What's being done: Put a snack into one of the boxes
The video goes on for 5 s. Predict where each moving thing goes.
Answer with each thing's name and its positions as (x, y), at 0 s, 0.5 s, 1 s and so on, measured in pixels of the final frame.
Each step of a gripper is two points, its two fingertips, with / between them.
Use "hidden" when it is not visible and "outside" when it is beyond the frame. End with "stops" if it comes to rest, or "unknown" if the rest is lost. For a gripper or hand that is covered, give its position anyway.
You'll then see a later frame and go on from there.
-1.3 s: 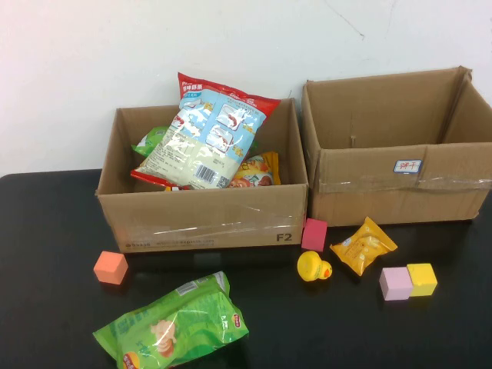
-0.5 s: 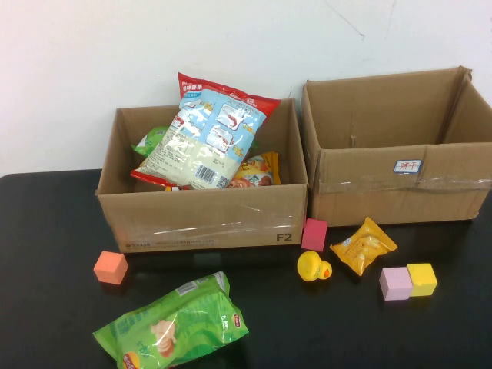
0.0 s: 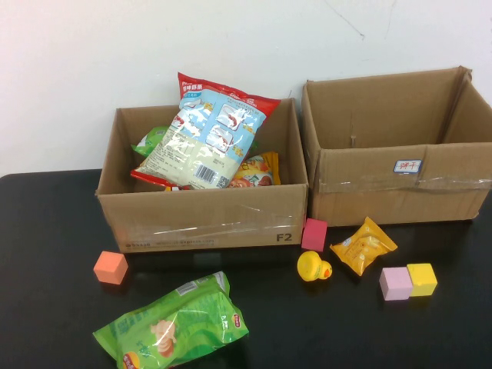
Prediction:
green chip bag: (175, 323) (175, 323) (175, 323) (175, 323) (175, 323) (175, 323) (175, 323) (175, 323) (177, 313) (187, 262) (196, 211)
robot's left gripper: outside outside outside outside outside outside outside (78, 309)/(94, 311) (130, 297)/(164, 332) (146, 322)/(165, 342) (166, 288)/(182, 299)

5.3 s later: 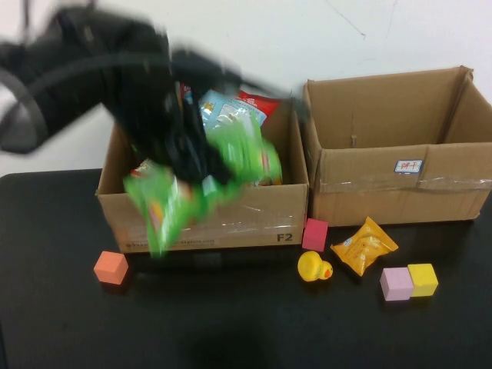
green chip bag: (202, 180) (182, 148) (161, 117) (157, 111) stops
small yellow snack packet: (364, 246) (364, 246) (364, 246) (364, 246) (364, 246) (364, 246) (364, 246) (364, 246) (364, 246) (388, 261) (393, 220)
blue and red shrimp snack bag: (206, 135) (212, 137) (219, 139) stops
light pink cube: (396, 284) (396, 284) (396, 284) (396, 284) (396, 284) (396, 284) (396, 284) (396, 284) (396, 284) (406, 294) (411, 301)
yellow cube: (421, 280) (421, 280) (421, 280) (421, 280) (421, 280) (421, 280) (421, 280) (421, 280) (421, 280) (426, 284) (429, 286)
robot's left gripper: (170, 162)/(187, 173) (103, 79)/(122, 84) (129, 123)/(162, 121) (115, 60)/(167, 64) outside (35, 207)/(35, 207) (26, 295)/(26, 295) (23, 289)/(23, 289) (19, 284)/(19, 284) stops
robot's right gripper: outside outside outside outside outside outside (443, 254)/(448, 254) (363, 251)/(399, 243) (345, 253)/(372, 240) (373, 274)/(390, 265) (401, 246)/(420, 237)

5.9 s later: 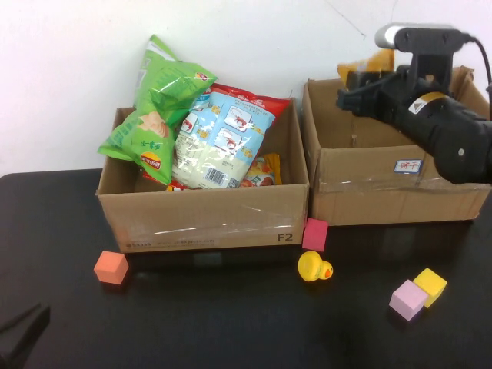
robot's left gripper: (29, 310)/(29, 310) (28, 310)/(28, 310) (27, 307)/(27, 307) (4, 289)/(4, 289) (8, 314)/(8, 314) (6, 341)/(6, 342) outside stops
robot's right gripper: (357, 74)/(384, 74) (351, 85)/(371, 81) (429, 200)/(429, 199) outside outside outside outside outside outside outside outside

